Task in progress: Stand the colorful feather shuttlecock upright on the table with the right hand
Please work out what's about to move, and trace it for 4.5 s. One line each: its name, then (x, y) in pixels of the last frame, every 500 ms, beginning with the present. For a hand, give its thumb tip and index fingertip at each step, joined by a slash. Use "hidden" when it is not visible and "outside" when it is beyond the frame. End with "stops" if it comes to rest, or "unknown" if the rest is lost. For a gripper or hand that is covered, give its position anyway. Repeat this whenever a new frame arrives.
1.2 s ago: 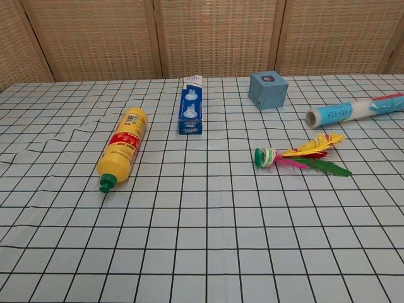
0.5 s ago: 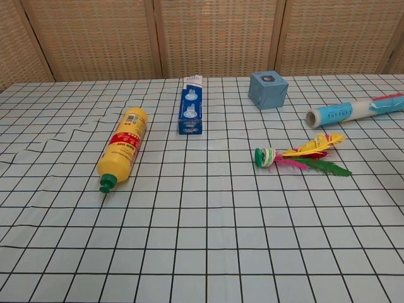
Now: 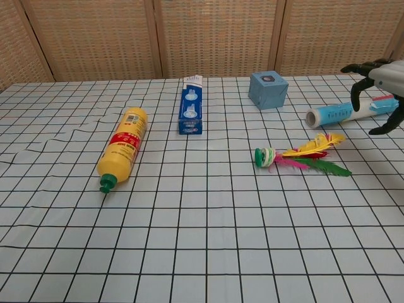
colorful feather shuttlecock: (301, 156) (301, 156) (301, 156) (301, 157) (301, 156) (301, 146) (303, 131) (306, 121) (311, 116) (319, 110)
right robot hand: (370, 133)/(357, 110) (333, 144)/(325, 132) (337, 147)/(328, 136) (339, 147)/(331, 138) (341, 141)/(337, 136) (340, 121)/(335, 116) (332, 92)/(328, 86) (311, 83)/(307, 78) outside outside

